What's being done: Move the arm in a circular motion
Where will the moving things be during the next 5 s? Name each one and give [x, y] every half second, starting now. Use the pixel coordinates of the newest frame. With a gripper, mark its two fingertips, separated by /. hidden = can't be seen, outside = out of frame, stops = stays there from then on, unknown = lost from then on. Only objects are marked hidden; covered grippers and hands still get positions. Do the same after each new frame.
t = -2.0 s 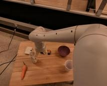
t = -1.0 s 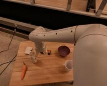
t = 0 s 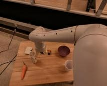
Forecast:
robot's right gripper: [37, 57]/[48, 56] [40, 56]/[51, 56] [49, 56]/[59, 57] [57, 54]/[66, 55] [63, 47]/[72, 49] [60, 44]/[69, 44] [52, 43]/[61, 43] [46, 45]/[54, 44] [44, 50]/[53, 49] [48, 53]/[57, 53] [55, 54]/[65, 54]

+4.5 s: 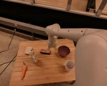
robot's right gripper: [48, 53]/[57, 53] [55, 54]/[65, 54] [58, 49]/[68, 49] [57, 44]/[66, 44] [50, 42]/[58, 42] [42, 45]/[50, 44] [37, 50]/[46, 49] [42, 57]/[51, 56] [51, 57]/[61, 57] [59, 53]/[69, 53] [63, 48]/[72, 47]

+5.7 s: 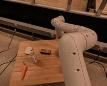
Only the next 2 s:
robot's right gripper: [57, 42]/[65, 41] [50, 42]/[58, 41] [44, 45]/[52, 45] [45, 50]/[53, 50] [48, 53]/[57, 51]

